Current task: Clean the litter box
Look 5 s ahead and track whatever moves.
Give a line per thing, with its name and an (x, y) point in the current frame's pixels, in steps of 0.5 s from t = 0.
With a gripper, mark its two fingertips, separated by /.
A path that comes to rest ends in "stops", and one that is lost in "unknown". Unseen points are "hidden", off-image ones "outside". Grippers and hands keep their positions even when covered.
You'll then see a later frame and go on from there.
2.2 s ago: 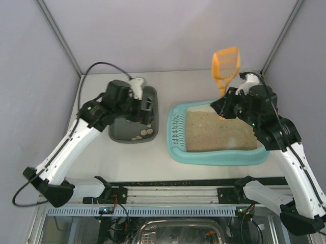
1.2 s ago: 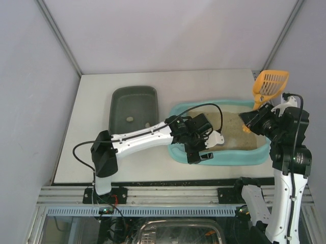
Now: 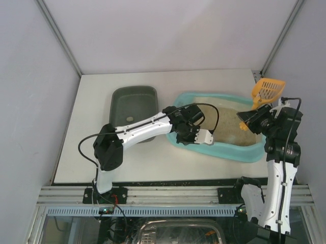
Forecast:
orange litter scoop: (265, 97) (253, 103) (234, 91) (226, 87) (227, 102) (226, 111) (223, 116) (221, 122) (209, 127) (192, 130) (192, 124)
teal litter box: (218, 127) (222, 112) (216, 109) (211, 109) (211, 109) (211, 111) (212, 115) (213, 119) (212, 125) (209, 131) (208, 131)
robot's left gripper: (186, 140)/(186, 142) (181, 110)/(179, 113) (169, 91)/(169, 94) (129, 38)/(142, 38) (134, 73)/(138, 58) (164, 91)/(173, 78) (177, 107)/(190, 96) (156, 123)/(170, 113) (172, 123)/(185, 114) (166, 113)/(179, 102) (155, 84)/(169, 76)
robot's right gripper: (239, 114)/(241, 115) (235, 121)/(236, 122) (222, 108)/(224, 109) (209, 100)/(211, 101) (211, 110)/(213, 111) (218, 130)/(220, 130) (204, 131)/(206, 132) (211, 140)/(213, 141) (208, 147)/(210, 147) (185, 154)/(187, 155) (192, 140)/(194, 141)

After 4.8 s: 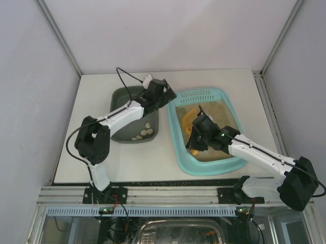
orange litter scoop: (191, 125) (195, 122) (197, 120) (197, 120) (195, 120) (190, 115) (191, 116) (194, 121) (198, 126) (205, 123) (211, 114)
grey litter clump: (182, 110) (182, 110) (182, 110) (182, 110) (182, 110) (182, 110) (184, 109) (187, 113) (192, 119) (199, 119) (205, 110)
robot's left gripper: (161, 103)/(174, 94) (143, 50)/(156, 42) (163, 81)/(171, 69) (175, 77)/(181, 65) (185, 88)/(190, 77) (183, 90)/(189, 79) (182, 90)/(188, 79) (179, 92)/(185, 81) (172, 96)/(180, 87) (161, 107)/(171, 98) (144, 101)/(156, 93)
robot's right gripper: (188, 147)/(190, 147) (193, 139)/(195, 140) (191, 130)/(192, 132) (192, 133)/(193, 135) (186, 134)/(188, 135) (180, 128)/(181, 129) (181, 130)/(181, 132) (186, 137)/(187, 138) (189, 147)/(190, 148) (194, 145)/(195, 146) (199, 135)/(199, 135)

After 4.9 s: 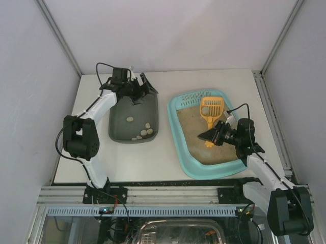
orange litter scoop: (211, 114) (208, 115) (206, 115) (206, 97) (184, 87) (149, 114) (136, 116) (134, 113) (167, 80) (202, 86) (217, 106)
grey litter clump: (205, 110) (203, 112) (202, 111) (201, 95) (177, 87) hidden hidden hidden (122, 124) (120, 124) (118, 126)
robot's left gripper: (146, 101)/(157, 93) (143, 100)/(153, 91) (129, 98)/(141, 90) (127, 85)/(133, 76) (93, 90)/(107, 79) (70, 116)/(83, 100) (66, 122)/(77, 105) (69, 119)/(80, 103) (75, 118)/(86, 103) (102, 113)/(114, 101) (141, 92)/(152, 81)
robot's right gripper: (198, 135)/(199, 136) (196, 137)/(196, 138) (195, 137)/(196, 138) (200, 129)/(200, 130) (174, 112)/(176, 112) (148, 138)/(150, 138) (149, 133)/(151, 131) (155, 129)/(157, 128) (160, 116)/(162, 116) (194, 118)/(196, 119) (206, 128)/(208, 129)

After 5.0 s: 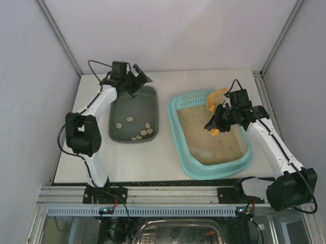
orange litter scoop: (217, 106) (222, 106) (228, 95) (231, 104) (225, 118) (216, 116) (206, 113) (202, 104) (199, 102) (201, 103) (207, 111)
teal litter box: (209, 134) (209, 134) (209, 134) (209, 134) (209, 134) (210, 134) (211, 133) (213, 129) stops
robot's left gripper: (141, 92)/(151, 81) (160, 78)/(170, 68) (179, 92)/(191, 89) (176, 97)/(189, 101) (175, 100)/(187, 106) (170, 107)/(182, 114) (170, 111)/(182, 116) (172, 113)/(184, 116) (174, 116)/(186, 120) (177, 119)/(190, 126) (172, 91)/(185, 96)
robot's right gripper: (206, 128)/(208, 129) (210, 137)/(212, 138) (216, 118)/(218, 119) (215, 129)/(217, 130) (213, 140)/(215, 141) (203, 137)/(205, 138) (198, 130)/(200, 131) (192, 118)/(194, 120) (188, 117)/(190, 118) (193, 122)/(195, 123) (201, 133)/(203, 134)

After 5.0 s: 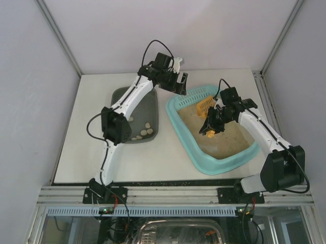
orange litter scoop: (207, 111) (205, 113) (203, 115) (207, 112) (207, 101) (215, 97) (217, 106) (226, 101) (233, 99) (221, 95) (213, 102)
teal litter box: (213, 130) (211, 132) (209, 135) (209, 137) stops
robot's left gripper: (172, 90)/(186, 94) (175, 100)/(187, 103) (164, 118)/(178, 120) (162, 123)/(176, 125) (164, 120)/(177, 121) (163, 117)/(175, 114) (161, 118)/(171, 111) (123, 113)/(132, 100) (105, 89)/(116, 76) (119, 81)/(132, 71) (128, 79)/(141, 69)
robot's right gripper: (201, 133)/(203, 133) (200, 140)/(201, 140) (197, 142)/(199, 141) (198, 141)/(199, 140) (197, 129)/(198, 128) (203, 119)/(205, 119) (205, 133)/(207, 134) (215, 119)/(217, 119) (224, 121)/(226, 122) (211, 116)/(213, 116) (202, 123)/(204, 124)

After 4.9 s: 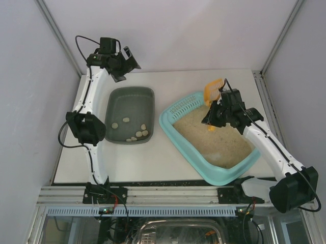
orange litter scoop: (213, 98) (214, 129) (206, 132) (200, 126) (196, 122) (196, 120) (196, 118) (195, 117) (198, 117) (201, 117) (206, 118)
robot's left gripper: (127, 78)/(140, 68) (152, 85)/(166, 81) (156, 86)/(170, 84) (167, 88)/(178, 86) (163, 87)/(173, 84) (160, 85)/(171, 82) (160, 85)/(170, 81) (159, 84)/(169, 80) (155, 86)/(164, 80) (155, 89)/(164, 83) (154, 93)/(163, 87)
robot's right gripper: (203, 122)/(205, 123) (199, 143)/(201, 145) (192, 142)/(194, 144) (184, 127)/(184, 130) (180, 127)/(181, 129) (182, 129)/(182, 131) (181, 127)/(181, 129) (182, 122)/(182, 123) (179, 119)/(180, 121) (183, 126)/(184, 127) (187, 130)/(187, 131)

